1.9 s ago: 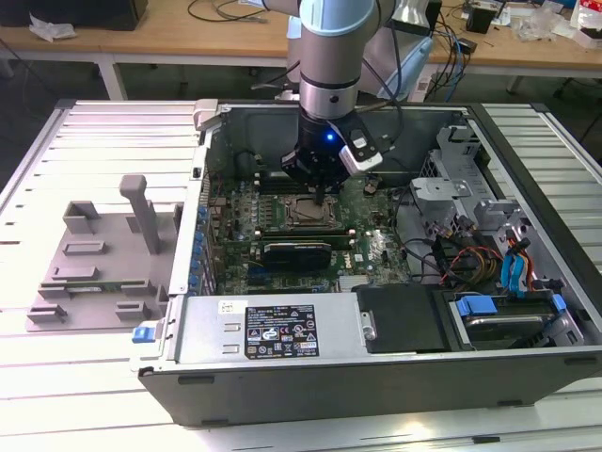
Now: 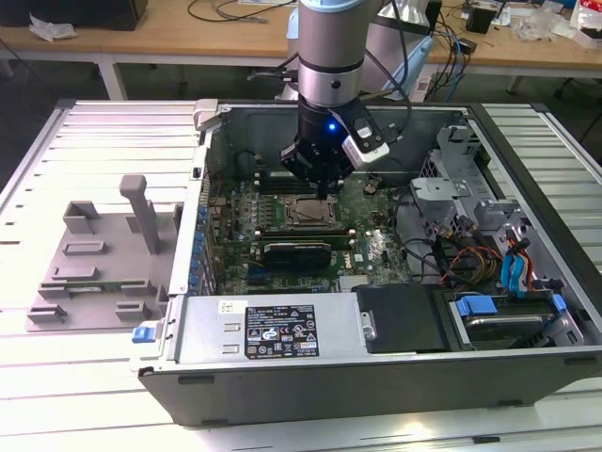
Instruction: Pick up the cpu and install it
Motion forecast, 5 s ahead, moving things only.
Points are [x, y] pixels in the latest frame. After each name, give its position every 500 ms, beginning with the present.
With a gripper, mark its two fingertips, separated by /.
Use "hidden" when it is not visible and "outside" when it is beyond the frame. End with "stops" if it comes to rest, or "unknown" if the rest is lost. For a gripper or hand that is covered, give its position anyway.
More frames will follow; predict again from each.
gripper: [321, 197]/[320, 197] [321, 199]/[321, 199] [321, 202]/[321, 202] [322, 206]/[321, 206] [322, 209]/[322, 209] [323, 211]/[322, 211] [323, 213]/[322, 213] [323, 215]/[322, 215] [323, 217]/[322, 217] [323, 220]/[323, 220] [321, 222]/[320, 222]

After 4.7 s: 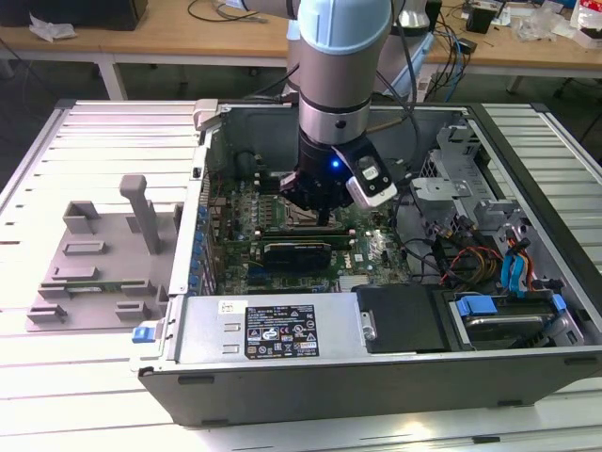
thin metal CPU socket lever: [305, 216] [300, 216] [295, 216] [293, 217] hidden hidden hidden hidden [286, 214] stops
gripper: [322, 222]/[322, 222] [317, 221]/[316, 221] [308, 223]/[308, 223] [296, 230]/[295, 230] [285, 229]/[284, 229] [281, 228]/[281, 228] [280, 226]/[280, 226] [280, 226]/[280, 226] [285, 220]/[284, 220] [293, 217]/[292, 217] [300, 213]/[300, 213]

